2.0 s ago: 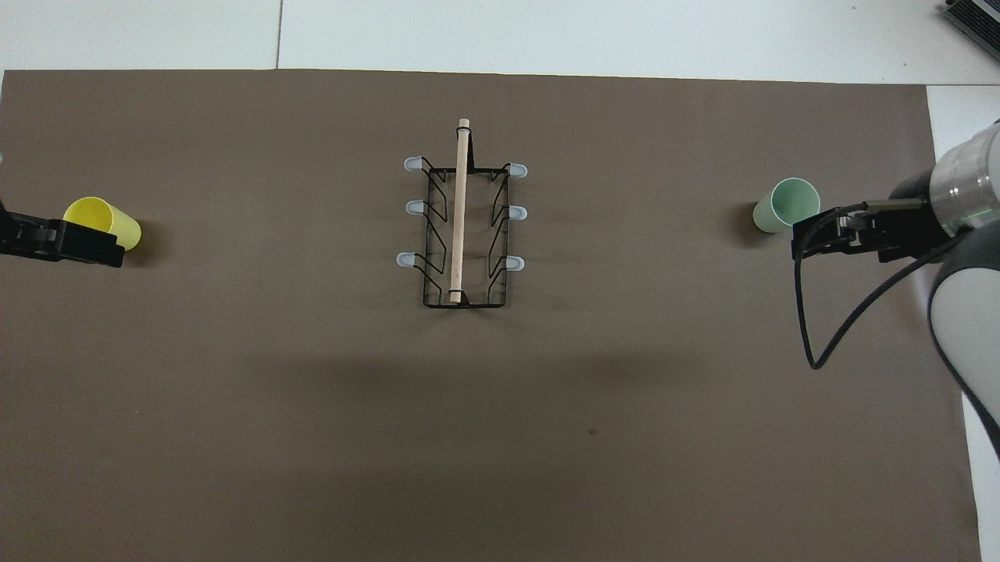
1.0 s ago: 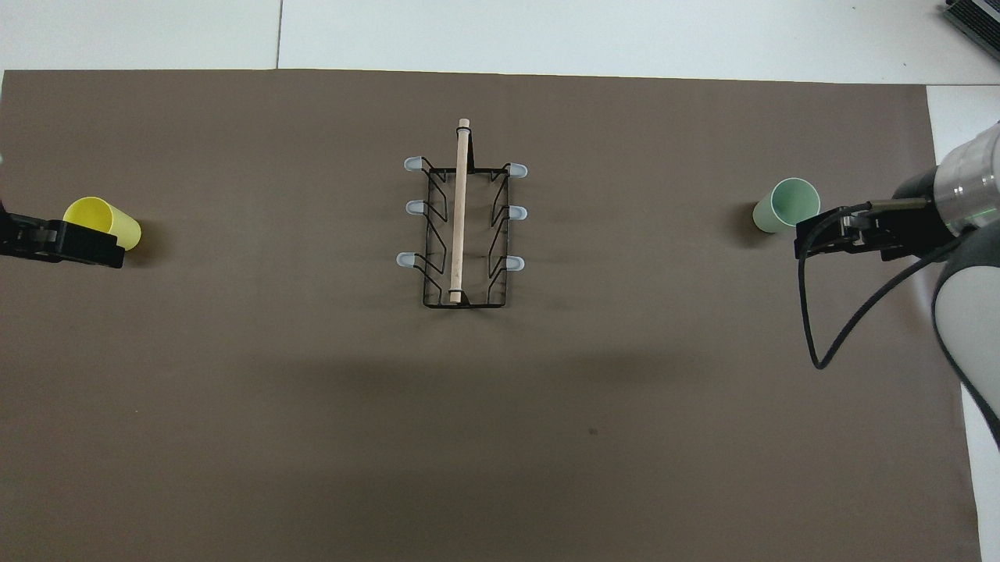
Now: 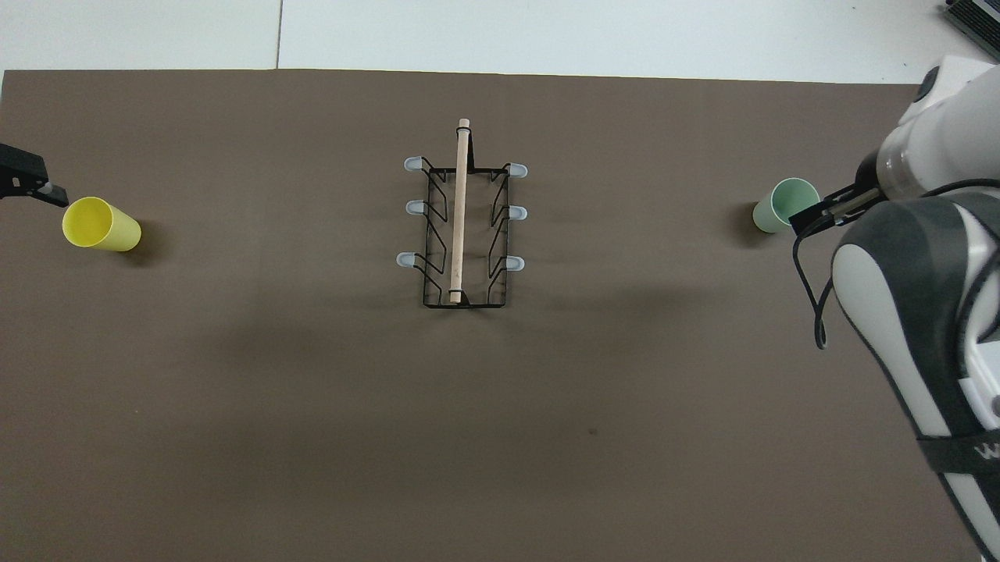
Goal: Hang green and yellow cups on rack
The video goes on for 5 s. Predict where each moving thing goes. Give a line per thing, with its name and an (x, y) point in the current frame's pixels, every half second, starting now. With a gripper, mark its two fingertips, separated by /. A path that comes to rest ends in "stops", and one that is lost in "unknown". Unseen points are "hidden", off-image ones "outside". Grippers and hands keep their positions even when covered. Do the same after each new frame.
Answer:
yellow cup: (102, 225) (102, 225) (102, 225) (102, 225) (102, 225) (102, 225) (102, 224) (106, 220) (113, 207) (106, 173) (93, 144)
robot's left gripper: (56, 194)/outside (53, 173)/(10, 232) (33, 169)/(7, 227) (27, 176)/(17, 231) (59, 194)/(65, 246) (86, 215)/(103, 263) (99, 210)/(122, 255) (103, 200)/(127, 248) (129, 189)/(146, 224) (96, 138)/(114, 181) (88, 116)/(88, 165)
robot's right gripper: (874, 191)/(804, 225) (838, 179)/(806, 242) (813, 169)/(833, 230) (760, 189)/(776, 243) (750, 190)/(764, 242) (758, 182)/(777, 231) (776, 181)/(797, 229) (783, 188)/(798, 222) (776, 189)/(788, 225) (771, 192)/(770, 234) (735, 206)/(722, 249)

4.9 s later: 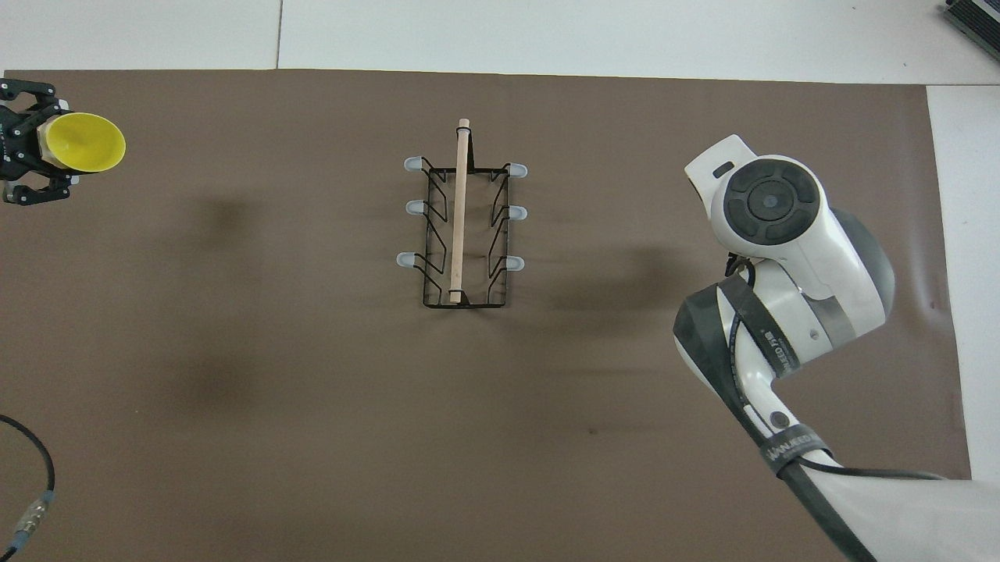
yellow cup: (81, 142) (130, 149) (212, 152) (308, 169) (372, 208) (389, 227) (405, 254) (417, 265) stops
green cup: hidden hidden (667, 181) (647, 184) (620, 212) (572, 230) (533, 242) (516, 251) (509, 260) (511, 279) (507, 282)
robot's left gripper: (83, 117)/(89, 166) (137, 117)/(116, 161) (225, 122)/(184, 151) (326, 147)/(285, 162) (394, 190)/(353, 197) (416, 212)/(374, 216) (430, 232)/(390, 239) (431, 245)/(374, 257) (415, 224)/(354, 240) (373, 223)/(303, 228) (261, 222)/(190, 218)
robot's right gripper: (751, 204)/(740, 248) (690, 185)/(669, 229) (647, 146)/(622, 196) (645, 155)/(616, 204) (618, 181)/(585, 227) (550, 205)/(517, 246) (528, 216)/(497, 254) (511, 227)/(484, 264) (508, 232)/(481, 269) (511, 256)/(487, 291) (514, 259)/(490, 294)

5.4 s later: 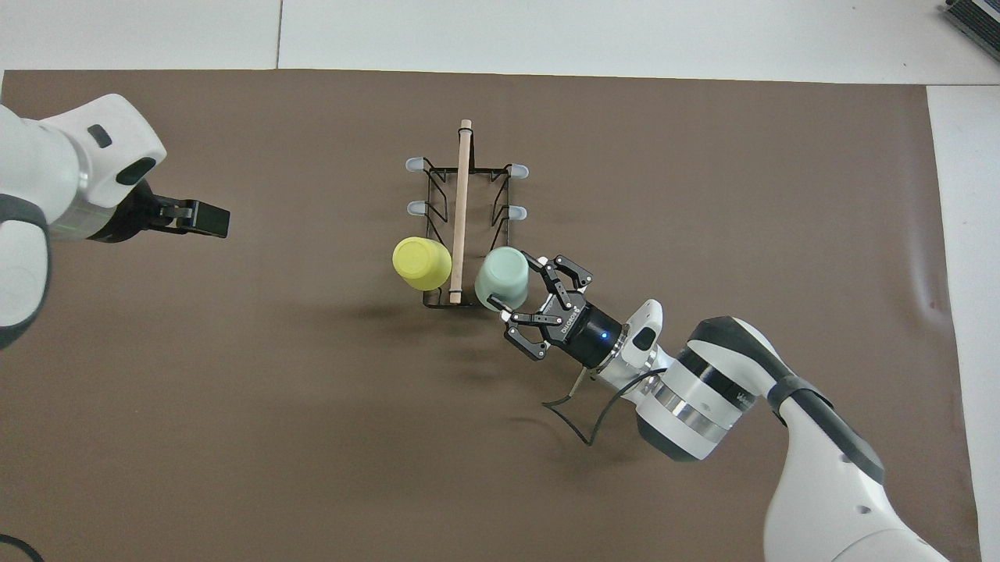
robot's left gripper: (172, 231)/(96, 222) (109, 241)/(27, 232) (104, 242)/(20, 233) (104, 252)/(19, 243) stops
robot's right gripper: (524, 255)/(490, 303) (548, 241)/(509, 288) (580, 222)/(545, 278) (675, 164)/(654, 235) (716, 190)/(710, 264) (761, 226)/(761, 301) (764, 252)/(747, 318) (810, 270)/(767, 318) (879, 267)/(826, 306) (877, 263)/(803, 276) (919, 269)/(838, 274)

